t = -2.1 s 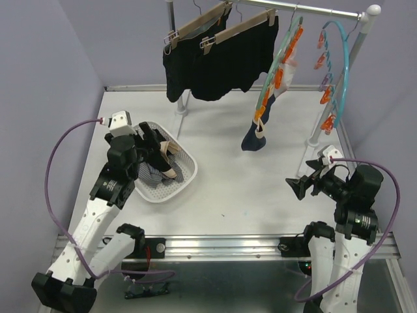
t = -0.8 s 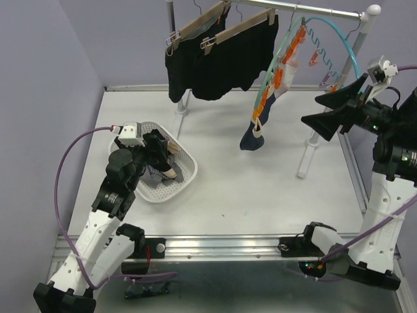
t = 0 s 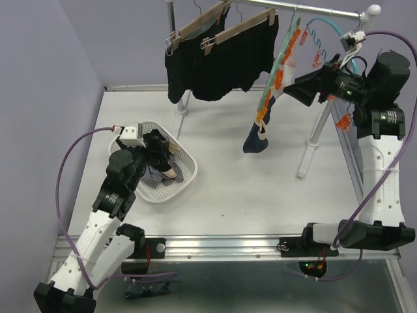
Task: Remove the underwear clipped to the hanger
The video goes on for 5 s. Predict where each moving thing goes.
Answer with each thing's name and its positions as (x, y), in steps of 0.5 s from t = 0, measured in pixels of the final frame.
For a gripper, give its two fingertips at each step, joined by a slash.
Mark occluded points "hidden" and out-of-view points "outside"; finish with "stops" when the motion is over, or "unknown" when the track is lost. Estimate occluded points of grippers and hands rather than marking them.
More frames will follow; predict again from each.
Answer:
green hanger with orange clips: (280, 68) (279, 69) (279, 70) (279, 70) (283, 63) (287, 59) (288, 68) (291, 77) (290, 94) (280, 119) (272, 136)
navy underwear with beige waistband: (258, 130) (261, 130) (263, 130) (265, 128) (274, 116) (280, 108) (276, 118) (281, 132) (283, 151) (280, 171) (276, 185)
pale pink underwear: (285, 75) (281, 73) (280, 68) (280, 64) (282, 51) (283, 42) (283, 49) (282, 64) (281, 85) (264, 109) (244, 127)
robot's left gripper: (146, 141)/(168, 141) (146, 141)/(168, 141) (145, 141)/(167, 141) (146, 141)/(168, 142) (146, 141)/(168, 142) (146, 141)/(168, 142) (147, 141)/(169, 142) (148, 141)/(169, 142) (153, 140)/(174, 145) (169, 140)/(186, 152) (235, 167)/(247, 187)
robot's right gripper: (285, 86)/(296, 79) (271, 75)/(284, 71) (268, 71)/(279, 70) (268, 61)/(277, 62) (269, 58)/(274, 59) (269, 60)/(270, 60) (274, 60)/(275, 60) (277, 80)/(277, 80) (281, 105)/(281, 105) (276, 143)/(276, 143) (275, 166)/(275, 166)

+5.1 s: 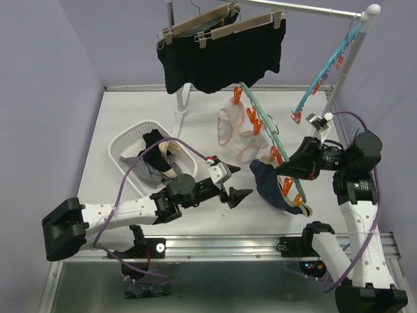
navy underwear with beige waistband: (276, 187) (276, 188) (277, 189) (278, 190) (278, 190) (277, 190) (276, 190) (276, 190) (276, 190) (280, 211) (281, 210)
pale pink underwear: (240, 130) (248, 127) (246, 127) (245, 127) (246, 125) (246, 126) (246, 126) (246, 126) (246, 125) (248, 123) (244, 126)
robot's left gripper: (240, 168)/(252, 189) (258, 152)/(269, 176) (270, 149)/(276, 172) (279, 147)/(282, 165) (278, 149)/(279, 165) (274, 145)/(278, 165) (273, 145)/(277, 163) (275, 143)/(279, 163) (276, 151)/(277, 159) (275, 145)/(278, 161) (253, 141)/(261, 166)

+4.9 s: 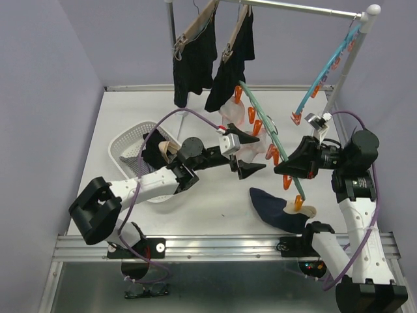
green hanger with orange clips: (270, 139) (271, 130) (272, 130) (273, 130) (274, 129) (274, 130) (274, 130) (278, 127) (291, 115) (290, 125) (279, 142)
pale pink underwear: (242, 127) (251, 119) (250, 120) (250, 120) (252, 118) (251, 120) (251, 121) (257, 116) (276, 101) (266, 115) (254, 130)
robot's left gripper: (260, 140)/(266, 164) (253, 161)/(260, 185) (282, 193)/(288, 212) (293, 185)/(302, 203) (304, 187)/(306, 192) (296, 184)/(301, 197) (268, 183)/(275, 205) (223, 144)/(241, 161) (206, 126)/(227, 140) (196, 104)/(218, 120) (213, 98)/(230, 117)
robot's right gripper: (274, 168)/(274, 167) (274, 155)/(273, 155) (274, 156)/(274, 155) (275, 158)/(275, 158) (275, 159)/(275, 158) (275, 159)/(275, 158) (274, 155)/(274, 154) (275, 152)/(275, 151) (284, 136)/(285, 135) (285, 159)/(285, 158) (280, 175)/(280, 174)

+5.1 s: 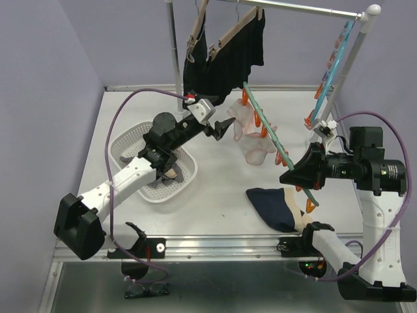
pale pink underwear: (251, 132) (250, 138) (253, 140) (264, 167) (255, 159) (252, 152) (256, 153) (262, 161) (262, 162) (260, 164) (262, 175)
robot's left gripper: (219, 97)/(235, 118) (235, 90)/(249, 110) (240, 89)/(252, 105) (249, 95)/(249, 95) (224, 91)/(239, 108) (244, 127)/(256, 148) (260, 140)/(271, 158) (260, 128)/(275, 144) (268, 129)/(279, 145) (276, 131)/(277, 133) (267, 127)/(278, 143)
robot's right gripper: (279, 178)/(279, 178) (279, 185)/(279, 184) (279, 188)/(279, 187) (278, 188)/(278, 187) (278, 184)/(278, 184) (278, 182)/(278, 181) stops

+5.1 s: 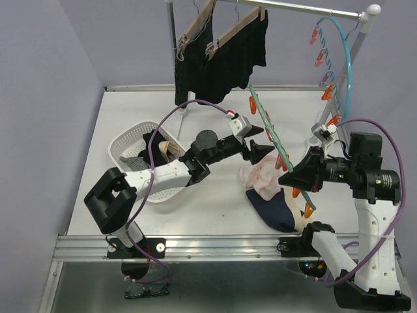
green hanger with orange clips: (280, 147) (284, 138) (305, 112) (312, 98) (313, 89) (315, 80) (318, 85) (319, 78) (319, 72) (321, 71) (321, 69)
robot's left gripper: (263, 129)/(274, 147) (245, 136)/(257, 155) (204, 135)/(221, 154) (175, 152)/(195, 168) (173, 153)/(192, 169) (175, 154)/(194, 170) (177, 155)/(195, 171) (177, 155)/(196, 172) (181, 155)/(200, 173) (199, 161)/(215, 176) (236, 167)/(251, 175)
robot's right gripper: (278, 179)/(278, 178) (281, 167)/(281, 166) (294, 120)/(295, 120) (309, 66)/(309, 67) (314, 50)/(314, 51) (312, 50)/(310, 59) (319, 48)/(318, 61) (320, 54)/(327, 68) (337, 54)/(351, 70) (327, 109)/(360, 102) (298, 152)/(323, 138)

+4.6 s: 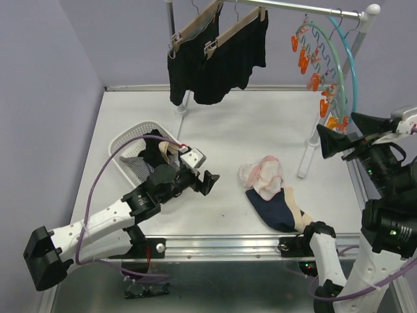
green hanger with orange clips: (322, 70) (321, 69) (319, 68) (319, 69) (319, 70) (319, 71) (319, 73) (316, 71) (312, 67) (308, 66) (307, 69)
navy underwear with beige waistband: (278, 209) (278, 209) (278, 209) (278, 209) (278, 209) (278, 209) (278, 209) (279, 209) (279, 210) (272, 205) (225, 177)
pale pink underwear: (262, 177) (262, 177) (264, 177) (229, 170) (186, 160) (150, 153) (158, 158) stops
robot's left gripper: (203, 161)/(219, 175) (240, 167)/(255, 174) (250, 172)/(264, 177) (240, 163)/(240, 163) (178, 134)/(178, 134) (131, 123)/(131, 123) (141, 143)/(161, 141) (128, 145)/(153, 145) (127, 144)/(153, 144) (127, 144)/(152, 144) (118, 145)/(145, 143)
robot's right gripper: (322, 119)/(355, 110) (296, 155)/(319, 141) (290, 168)/(310, 157) (291, 170)/(312, 159) (292, 168)/(315, 158) (292, 168)/(315, 158) (289, 168)/(309, 158) (278, 182)/(287, 167) (266, 212)/(272, 193) (269, 211)/(270, 210) (218, 167)/(218, 167)

